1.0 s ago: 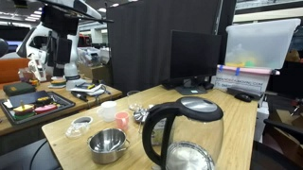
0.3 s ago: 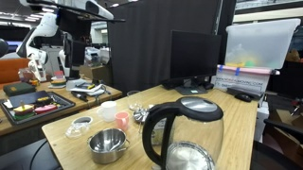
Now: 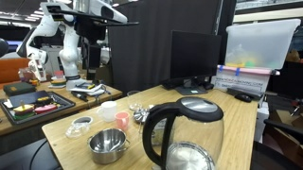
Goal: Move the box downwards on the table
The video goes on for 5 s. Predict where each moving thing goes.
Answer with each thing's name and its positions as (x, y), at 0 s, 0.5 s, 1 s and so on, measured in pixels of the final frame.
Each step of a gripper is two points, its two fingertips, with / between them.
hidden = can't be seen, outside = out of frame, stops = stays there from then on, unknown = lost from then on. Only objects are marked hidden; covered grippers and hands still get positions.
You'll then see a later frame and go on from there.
couscous box: (162, 125) (162, 125) (162, 125) (162, 125) (162, 125) (162, 125) (162, 125) (162, 124) (162, 122) (161, 117) (160, 105)
gripper: (91, 79)/(86, 69) (91, 79)/(85, 69) (126, 89)/(122, 78) (146, 101)/(142, 91) (149, 107)/(147, 97) (158, 111)/(157, 101) (154, 117)/(156, 106) (159, 116)/(160, 107) (160, 115)/(160, 111) (158, 109)/(158, 108) (158, 97)/(158, 97)

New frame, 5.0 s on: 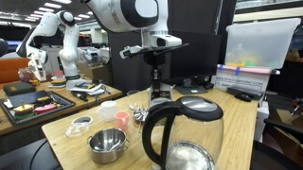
couscous box: (160, 105) (139, 82) (106, 62) (80, 67) (82, 73) (85, 79) (93, 85) (101, 92) (104, 96) (107, 97) (107, 97)
gripper: (158, 97)/(158, 97) (137, 72)/(137, 71) (101, 51)/(101, 51) (76, 57)/(76, 57) (66, 60)/(66, 60) (82, 71)/(82, 71) (98, 80)/(98, 79) (97, 85)/(97, 85) (99, 89)/(99, 89) (96, 91)/(96, 89) (97, 90)/(98, 85)

